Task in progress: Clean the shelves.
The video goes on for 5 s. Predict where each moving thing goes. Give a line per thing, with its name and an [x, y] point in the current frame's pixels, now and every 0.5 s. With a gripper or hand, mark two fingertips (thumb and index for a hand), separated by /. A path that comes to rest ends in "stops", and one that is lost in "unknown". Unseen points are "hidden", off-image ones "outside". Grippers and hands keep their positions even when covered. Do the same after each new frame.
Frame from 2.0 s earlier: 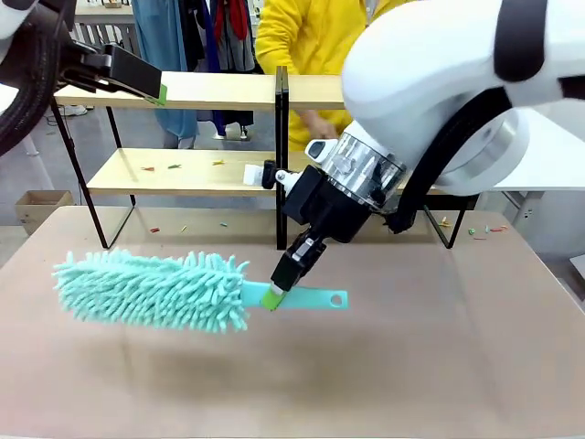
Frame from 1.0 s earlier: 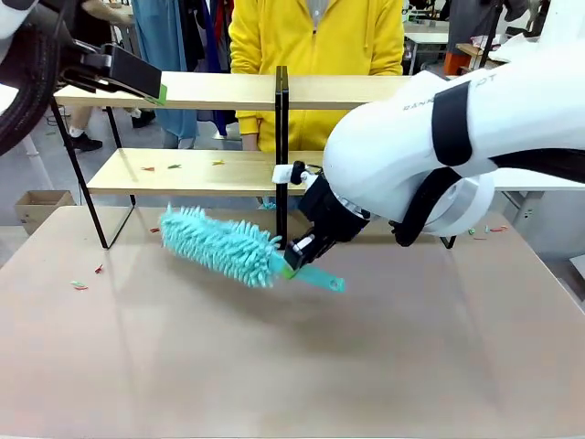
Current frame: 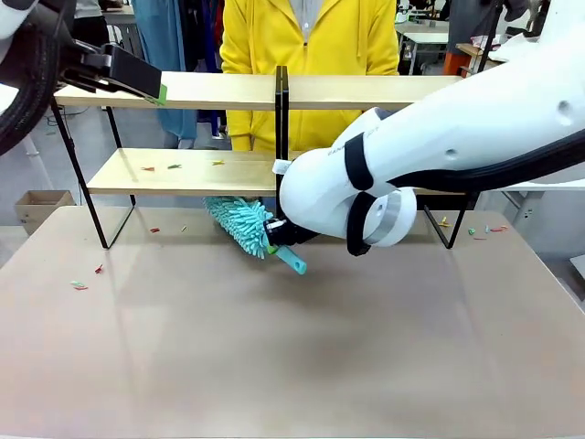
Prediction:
turquoise microfiber duster: [249, 230] [224, 232] [200, 234] [180, 238] [174, 283] [177, 293] [205, 295] [268, 302] [272, 304] [279, 304] [388, 236]
turquoise microfiber duster: [251, 190] [256, 163] [261, 136] [261, 91] [239, 62] [243, 113] [210, 120] [168, 123] [140, 129] [133, 139] [172, 146]
small orange scrap: [148, 168] [148, 168] [148, 168] [148, 168] [148, 168] [148, 168] [148, 168] [148, 168] [125, 172] [112, 180] [87, 275]
small green scrap: [174, 166] [174, 166] [174, 166] [174, 166] [174, 166] [174, 166] [174, 166] [163, 169] hidden hidden [137, 258]
small yellow scrap: [218, 163] [218, 163] [218, 163] [218, 163] [218, 163] [218, 163] hidden hidden hidden hidden [89, 268]
small red scrap: [154, 230] [148, 231] [142, 233] [134, 236] hidden [102, 346] stops
small yellow scrap: [184, 229] hidden hidden hidden hidden [122, 341] stops
small red scrap: [99, 269] [99, 269] [99, 269] [99, 269] [77, 284] [73, 285] stops
hand on the left: [248, 166]/[242, 176] [252, 135]/[245, 144] [256, 104]/[248, 113] [251, 54]/[247, 66] [230, 16]/[222, 26] [236, 64]/[226, 73] [204, 72]/[192, 80] [157, 65]/[144, 74] [127, 59]/[114, 67] [133, 66]/[120, 74] [192, 91]/[181, 99]
hand on the right: outside outside outside outside outside outside outside [360, 165]/[364, 175] [356, 162]/[359, 172] [352, 158]/[356, 168] [349, 156]/[352, 166]
robot's right gripper: [276, 251]/[271, 251] [260, 250]/[256, 250] [227, 256]/[222, 256] [213, 260]/[209, 260] [234, 291]/[230, 292] [256, 297]/[255, 298] [287, 299]/[287, 300] [353, 318]/[352, 320] [351, 323]/[350, 324] [358, 322]/[357, 323] [460, 279]/[460, 279]

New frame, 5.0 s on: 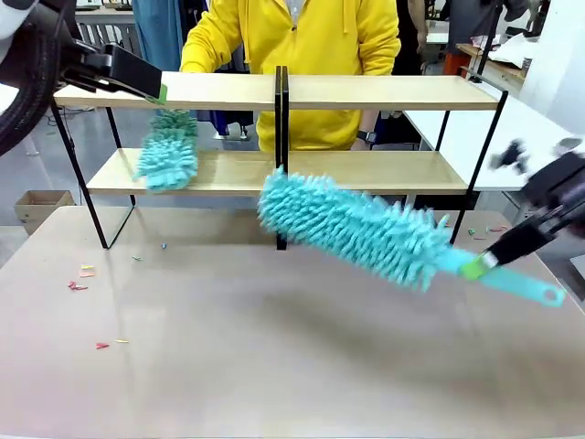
turquoise microfiber duster: [388, 236] [437, 157] [400, 187] [285, 245] [274, 245] [254, 241] [219, 235] [212, 237] [209, 245] [204, 261] [199, 288]
turquoise microfiber duster: [172, 146] [224, 131] [270, 187] hidden hidden hidden [258, 195] [269, 196] [270, 196] [272, 196] [276, 196]
hand on the left: [192, 91]/[181, 99] [221, 97]/[212, 104] [244, 146]/[238, 156] [250, 183]/[245, 198] [249, 194]/[242, 204] [255, 198]/[248, 207] [250, 165]/[244, 174] [262, 162]/[257, 171] stops
robot's right gripper: [460, 279]/[460, 279] [492, 216]/[492, 214] [468, 235]/[467, 234] [352, 260]/[350, 260] [343, 257]/[340, 257] [301, 252]/[298, 252] [263, 253]/[259, 253] [258, 255]/[254, 254] [257, 254]/[254, 254] [257, 272]/[254, 272] [263, 286]/[261, 285]

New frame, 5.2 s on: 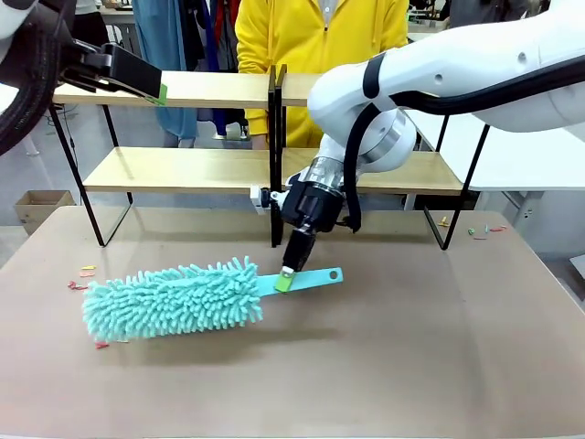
turquoise microfiber duster: [197, 299] [230, 297] [280, 289] [373, 266] [364, 276] hidden hidden hidden hidden hidden hidden
robot's left gripper: [162, 94]/[100, 82] [162, 94]/[100, 82] [163, 94]/[100, 82] [163, 94]/[100, 82] [163, 94]/[100, 82] [163, 94]/[100, 82] [163, 94]/[100, 82] [163, 94]/[100, 82] [163, 94]/[100, 82] [163, 94]/[100, 82] [205, 148]/[162, 148]
robot's right gripper: [277, 292]/[276, 291] [309, 285]/[309, 283] [374, 294]/[375, 292] [471, 287]/[473, 287] [456, 302]/[458, 302] [572, 216]/[576, 214] outside outside outside outside outside

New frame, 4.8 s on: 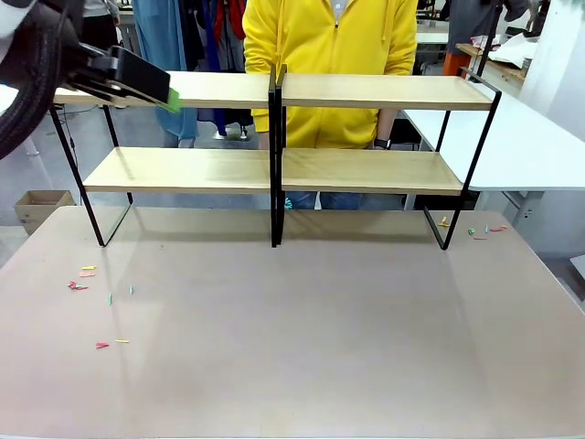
turquoise microfiber duster: hidden [475, 245] [459, 292] [438, 301] [428, 288] [420, 305] [419, 311] stops
turquoise microfiber duster: [285, 196] [285, 196] [285, 196] [285, 196] [285, 196] [285, 196] [288, 196] [290, 196] [301, 195] [319, 193] [339, 192]
hand on the left: [272, 160]/[267, 169] [272, 160]/[267, 169] [272, 160]/[267, 169] [272, 160]/[267, 169] [272, 160]/[267, 169] [272, 160]/[267, 169] [274, 160]/[268, 169] [275, 160]/[269, 169] [278, 159]/[273, 168] [289, 156]/[283, 165] [304, 152]/[298, 162]
hand on the right: [368, 166]/[370, 178] [368, 166]/[370, 178] [368, 166]/[370, 178] [367, 166]/[369, 178] [367, 166]/[369, 178] [367, 166]/[369, 178] [364, 166]/[366, 178] [362, 166]/[364, 178] [360, 165]/[362, 177] [356, 162]/[358, 174] [351, 158]/[353, 170]
robot's left gripper: [180, 105]/[123, 96] [172, 201]/[150, 217] [83, 194]/[85, 232] [74, 197]/[76, 233] stops
robot's right gripper: outside outside [557, 318]/[562, 320] [530, 306]/[533, 309] [501, 289]/[501, 292] [503, 284]/[508, 303] [512, 254]/[524, 262] [492, 260]/[515, 238] [473, 266]/[476, 238] stops

